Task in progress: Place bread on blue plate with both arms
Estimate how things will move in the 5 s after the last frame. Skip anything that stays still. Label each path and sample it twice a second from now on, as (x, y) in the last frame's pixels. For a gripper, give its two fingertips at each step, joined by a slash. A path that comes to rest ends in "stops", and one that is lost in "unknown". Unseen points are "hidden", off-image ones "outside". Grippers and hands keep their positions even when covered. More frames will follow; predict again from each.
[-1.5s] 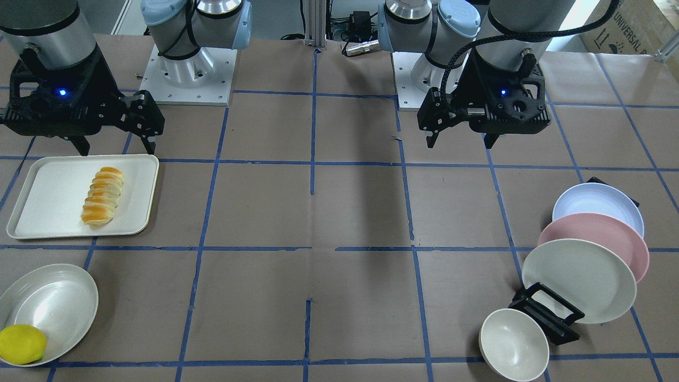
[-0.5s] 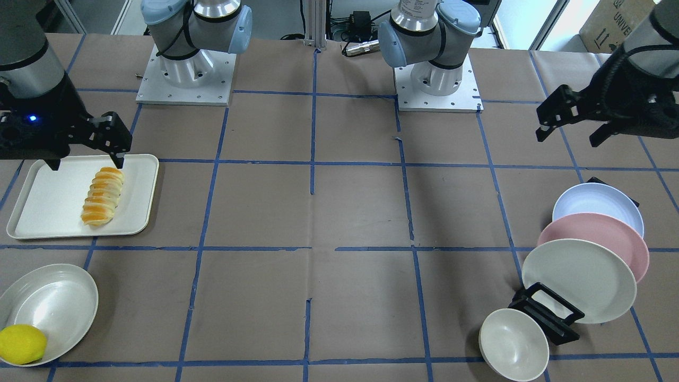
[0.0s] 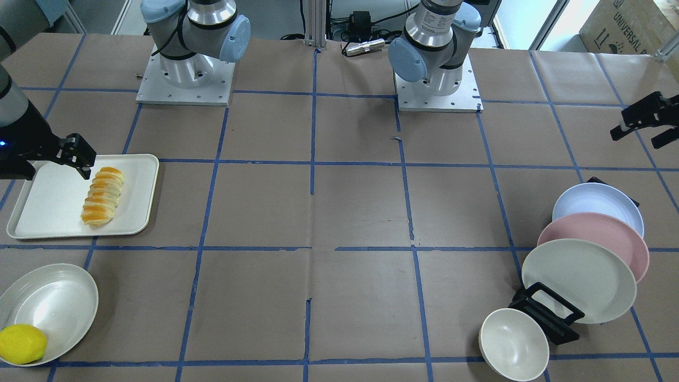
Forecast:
striped bread loaf: (103, 195) (103, 195) (103, 195) (103, 195) (103, 195) (103, 195) (104, 196) (90, 193) (70, 188) (51, 184) (28, 141)
blue plate: (597, 214) (597, 214) (597, 214) (597, 214) (597, 214) (597, 214) (601, 211) (603, 195) (604, 174) (605, 153) (502, 170)
robot's left gripper: (649, 145)/(611, 138) (678, 165)/(647, 155) (675, 206)/(646, 195) (663, 234)/(633, 223) (653, 240)/(625, 229) (640, 239)/(626, 233) (639, 232)/(637, 232) (660, 210)/(658, 210) outside/(678, 171) (660, 165)/(658, 165) (563, 182)/(561, 181)
robot's right gripper: (87, 175)/(33, 176) (100, 187)/(53, 186) (108, 193)/(67, 192) (114, 198)/(75, 196) (121, 196)/(84, 196) (124, 194)/(88, 194) (126, 194)/(92, 195) (112, 197)/(102, 197) (94, 198)/(88, 198) (62, 183)/(55, 183) (36, 146)/(29, 145)

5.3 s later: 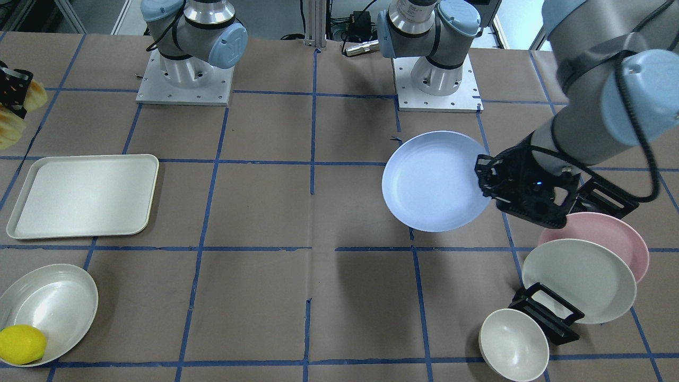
striped bread loaf: (14, 115) (43, 118) (103, 147) (147, 162) (187, 174) (222, 191) (254, 212) (285, 232) (301, 244) (307, 251) (312, 257)
blue plate: (437, 181) (365, 201) (333, 220) (323, 237) (316, 252) (314, 258) stops
robot's left gripper: (491, 193)/(489, 192) (409, 215)/(408, 214) (376, 228)/(374, 228) (357, 249)/(355, 248) (358, 259)/(346, 257) (417, 240)/(375, 234) (467, 182)/(417, 174) (480, 151)/(428, 145) (478, 156)/(426, 149) stops
robot's right gripper: (23, 119)/(15, 118) (55, 117)/(47, 116) (117, 143)/(109, 143) (171, 159)/(163, 159) (209, 171)/(202, 171) (226, 178)/(220, 178) (266, 201)/(260, 201) (294, 222)/(289, 223) (309, 247)/(304, 248) (315, 253)/(309, 254) (321, 251)/(304, 253)

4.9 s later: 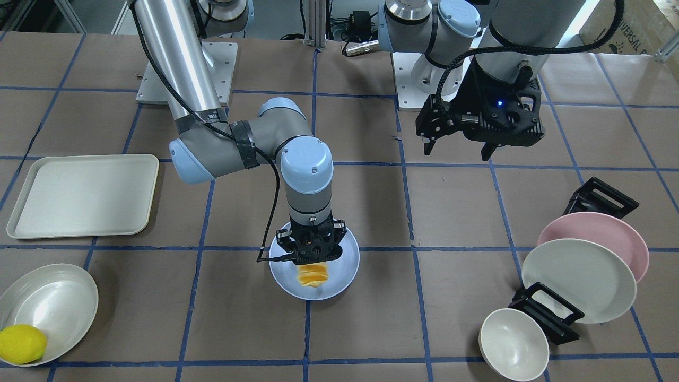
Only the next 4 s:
robot's right gripper: (321, 251)/(304, 254) (331, 247)/(292, 253) (318, 246)/(273, 251) (267, 244)/(212, 247) (178, 216)/(115, 218) (153, 173)/(89, 175) (173, 137)/(114, 139) (179, 135)/(122, 137) (179, 135)/(121, 137)

